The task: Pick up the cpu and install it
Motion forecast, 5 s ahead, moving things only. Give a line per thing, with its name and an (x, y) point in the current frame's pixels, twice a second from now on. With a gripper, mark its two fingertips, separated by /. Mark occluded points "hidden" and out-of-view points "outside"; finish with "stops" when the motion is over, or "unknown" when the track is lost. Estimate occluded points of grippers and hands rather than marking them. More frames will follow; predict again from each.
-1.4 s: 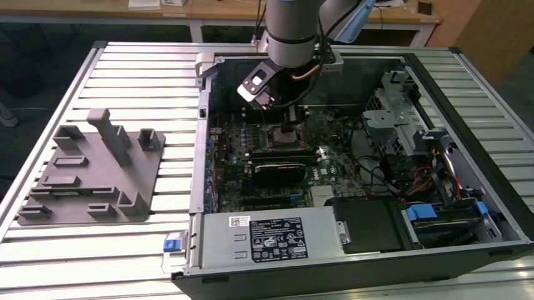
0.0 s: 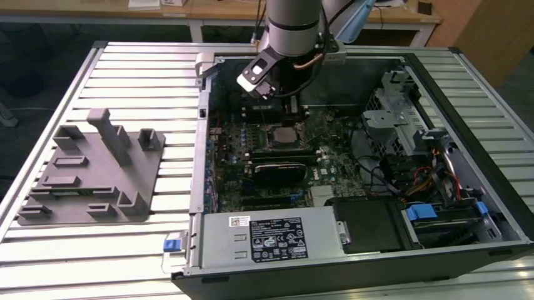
gripper: (287, 125)/(287, 124) (288, 121)/(288, 121) (288, 119)/(288, 119) (288, 119)/(288, 119) (288, 119)/(288, 118) (288, 118)/(288, 118) (288, 118)/(288, 118) (289, 118)/(289, 118) (292, 118)/(292, 118) (295, 118)/(295, 118) (299, 118)/(299, 118)

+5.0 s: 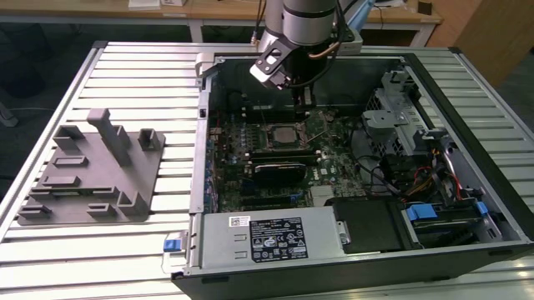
gripper: (299, 118)/(299, 118) (303, 118)/(303, 118) (307, 118)/(307, 118) (310, 118)/(310, 118) (313, 118)/(313, 117) (314, 117)/(314, 117) (314, 115)/(314, 115) (317, 115)/(317, 114) (323, 114)/(323, 114) (329, 114)/(329, 114) (332, 115)/(332, 114)

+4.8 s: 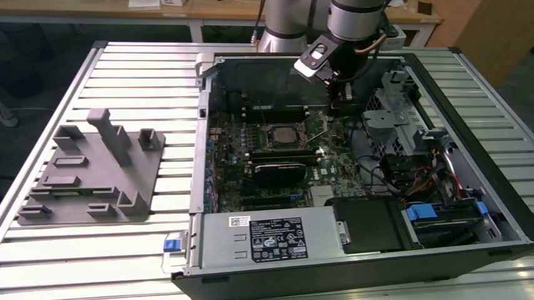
metal CPU socket load plate: (315, 128) (315, 128) (315, 128) (315, 128) (315, 128) (315, 128) (315, 128) (312, 127) (308, 124) (301, 124) (285, 135)
gripper: (331, 114)/(331, 114) (332, 115)/(332, 115) (334, 116)/(334, 116) (334, 118)/(333, 118) (333, 120)/(333, 120) (333, 121)/(332, 121) (332, 121)/(332, 121) (326, 121)/(326, 121) (318, 121)/(318, 121) (308, 121)/(308, 121) (306, 121)/(306, 121)

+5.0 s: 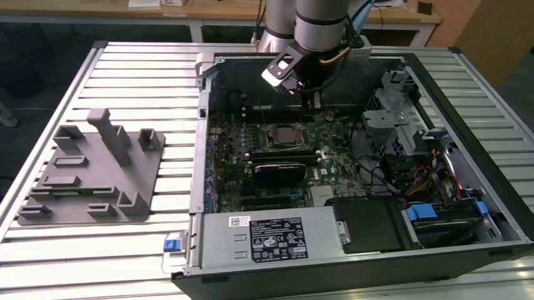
gripper: (306, 121)/(306, 121) (305, 121)/(305, 121) (299, 121)/(299, 121) (298, 122)/(298, 122) (294, 124)/(294, 124) (289, 127)/(289, 127) (286, 129)/(286, 128) stops

